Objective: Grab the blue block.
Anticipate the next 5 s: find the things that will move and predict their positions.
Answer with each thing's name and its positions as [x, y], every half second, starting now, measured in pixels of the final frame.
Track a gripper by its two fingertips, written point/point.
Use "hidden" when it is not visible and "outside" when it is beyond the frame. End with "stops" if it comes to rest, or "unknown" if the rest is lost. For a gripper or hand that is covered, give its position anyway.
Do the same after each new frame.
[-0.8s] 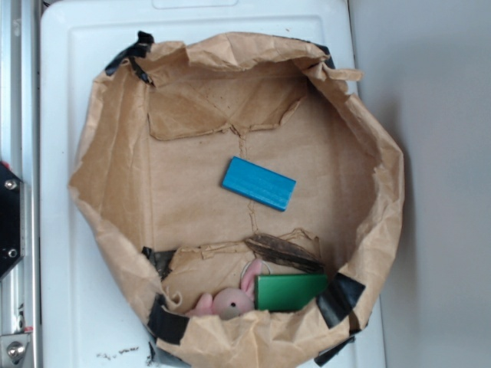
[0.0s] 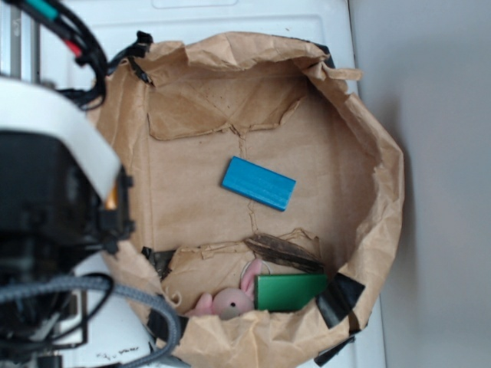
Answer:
blue block: [259, 184] [259, 184] hidden [259, 184] [259, 184] hidden [259, 184] [259, 184] [259, 184] [244, 178] [220, 168]
black robot gripper: [65, 195]/[50, 314] [157, 168]/[138, 282] [212, 166]/[193, 275] [263, 150]/[241, 243] [266, 151]/[243, 235] [261, 164]/[237, 242] [245, 160]/[220, 239] [234, 150]/[211, 230] [261, 140]/[241, 223] [277, 139]/[256, 220] [279, 144]/[257, 220]

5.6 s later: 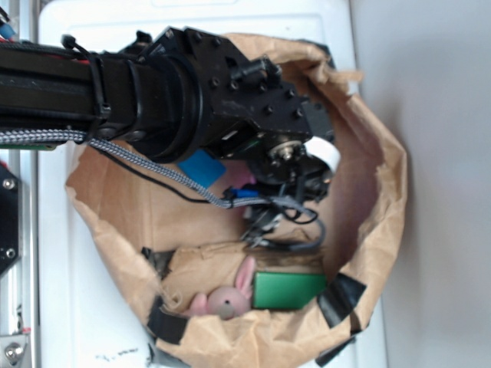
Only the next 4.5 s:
black robot gripper: [282, 149]/[257, 219] [265, 136]/[242, 210] [253, 123]/[231, 201] [248, 112]/[228, 192] [241, 108]/[218, 189] [231, 116]/[197, 195] [224, 122]/[185, 198] [218, 127]/[175, 201] [226, 129]/[185, 203] [233, 131]/[195, 202]

